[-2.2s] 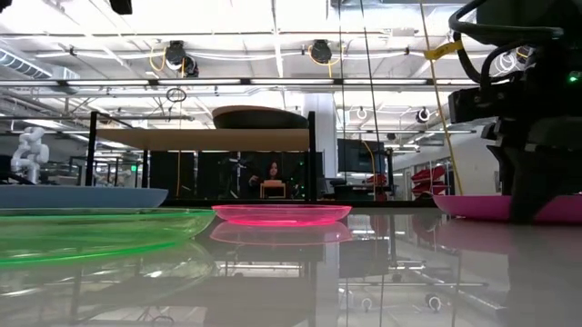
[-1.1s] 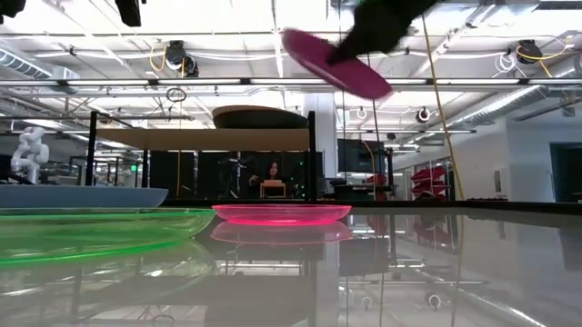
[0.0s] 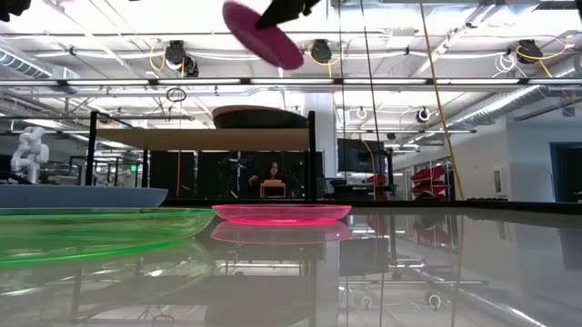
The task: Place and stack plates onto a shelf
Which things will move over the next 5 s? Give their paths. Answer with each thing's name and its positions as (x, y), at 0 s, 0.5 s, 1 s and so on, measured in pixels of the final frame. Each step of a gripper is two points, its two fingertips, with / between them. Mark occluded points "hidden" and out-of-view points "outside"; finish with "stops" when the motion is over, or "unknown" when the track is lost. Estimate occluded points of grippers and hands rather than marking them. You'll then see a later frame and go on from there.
opaque magenta plate: (263, 35) (249, 105) (253, 110) (258, 114) (261, 118) stops
blue-gray plate: (71, 199) (71, 199) (71, 199) (71, 199) (71, 199) (71, 199) (71, 199) (71, 199) (87, 194) (154, 141) (221, 20)
robot's left gripper: outside outside outside outside outside (157, 110)/(156, 101) (139, 151)/(145, 146) (115, 191)/(123, 190) (116, 218)/(119, 220) (162, 120)/(162, 119) outside
robot's right gripper: (260, 30)/(260, 30) (252, 108)/(252, 108) (258, 108)/(259, 107) (263, 46)/(268, 38) outside outside outside outside outside stops

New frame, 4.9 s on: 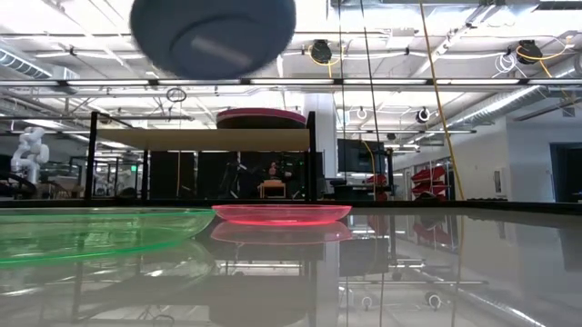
blue-gray plate: (213, 27) (244, 32) (258, 83) (263, 110) (261, 115) stops
translucent pink plate: (282, 214) (282, 214) (282, 214) (282, 214) (282, 214) (282, 214) (282, 214) (282, 214) (282, 214) (281, 182) (280, 149)
robot's left gripper: outside (254, 26)/(254, 27) (262, 79)/(262, 80) (273, 111)/(273, 112) (268, 95)/(270, 98) outside outside (171, 6)/outside stops
robot's right gripper: outside outside outside outside outside outside (380, 1)/(368, 6) (354, 160)/(343, 144) (354, 222)/(340, 203) (341, 220)/(335, 210) (335, 214)/(335, 214)

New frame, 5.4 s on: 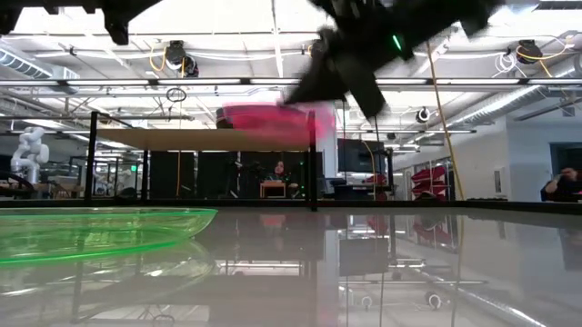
translucent pink plate: (279, 124) (242, 82) (210, 65) (187, 85) (170, 100) (179, 92) (218, 74) (258, 57) (273, 48) (272, 49) (266, 50)
robot's left gripper: outside outside outside outside outside outside outside outside/(237, 10) (249, 26)/(242, 35) (248, 35)/(248, 35) (247, 36)/(247, 36)
robot's right gripper: (286, 108)/(286, 108) (240, 27)/(240, 27) (193, 50)/(193, 50) (179, 98)/(179, 98) (163, 88)/(163, 88) (179, 70)/(179, 70) (262, 24)/(262, 24) (297, 22)/(297, 22) (299, 11)/(299, 11) (298, 9)/(298, 9) outside

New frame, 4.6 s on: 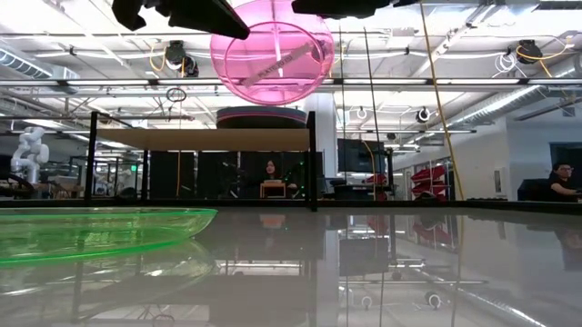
translucent pink plate: (272, 51) (264, 49) (213, 64) (186, 90) (167, 116) (167, 121) (166, 125) stops
robot's left gripper: (248, 35)/(247, 35) (246, 38)/(246, 38) (208, 47)/(208, 47) (173, 99)/(173, 99) (170, 110)/(170, 113) (171, 109)/(171, 117) (176, 39)/(181, 38) (184, 12)/outside (187, 19)/(189, 2) (187, 30)/(189, 13) (187, 33)/(190, 17)
robot's right gripper: (298, 9)/(297, 9) outside outside outside outside outside outside (373, 27)/(353, 44) (445, 120)/(420, 135) (558, 160)/(506, 178) outside/(545, 219)

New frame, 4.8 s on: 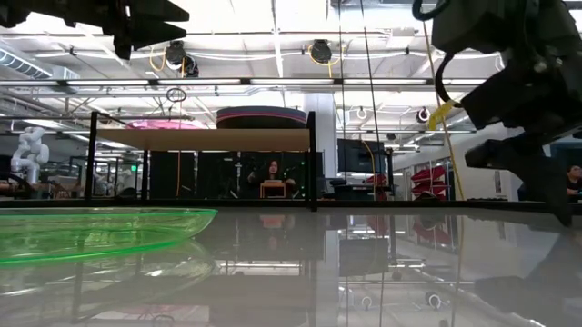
translucent green plate: (73, 233) (73, 233) (73, 233) (73, 233) (73, 233) (73, 235) (74, 208) (89, 70) (170, 12) (183, 70) (174, 107)
robot's left gripper: (187, 31)/(189, 15) (193, 45)/(196, 31) (183, 77)/(175, 62) (124, 166)/(109, 144) (98, 203)/(81, 179) (106, 211)/(92, 190) (96, 226)/(84, 215) (132, 105)/(132, 105) outside (169, 53)/(169, 53) (150, 93)/(151, 93)
robot's right gripper: outside/(574, 220) outside/(566, 216) outside/(537, 210) (493, 164)/(450, 185) (481, 162)/(438, 181) (471, 154)/(429, 175) (470, 153)/(428, 174) (465, 149)/(423, 170) (450, 137)/(408, 159) (429, 123)/(389, 144) (421, 127)/(383, 146)

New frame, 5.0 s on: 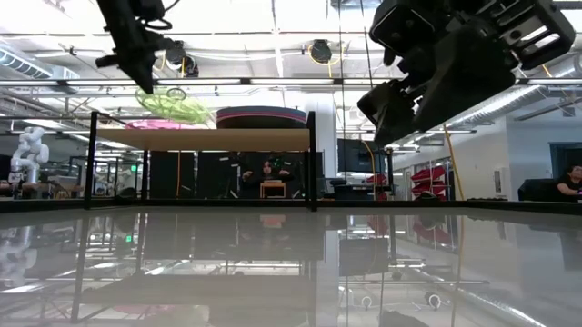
translucent green plate: (174, 107) (172, 120) (171, 125) stops
robot's left gripper: (150, 93)/(151, 93) (147, 111)/(152, 109) (171, 62)/(178, 56) outside outside outside (218, 4)/outside (218, 4)/outside (224, 18)/outside (224, 25)/(222, 2) (223, 28)/(221, 5)
robot's right gripper: (421, 127)/(383, 146) (418, 126)/(381, 145) (423, 58)/(385, 81) outside/(470, 6) outside outside outside outside (450, 94)/(450, 94) (531, 114)/(528, 117) outside

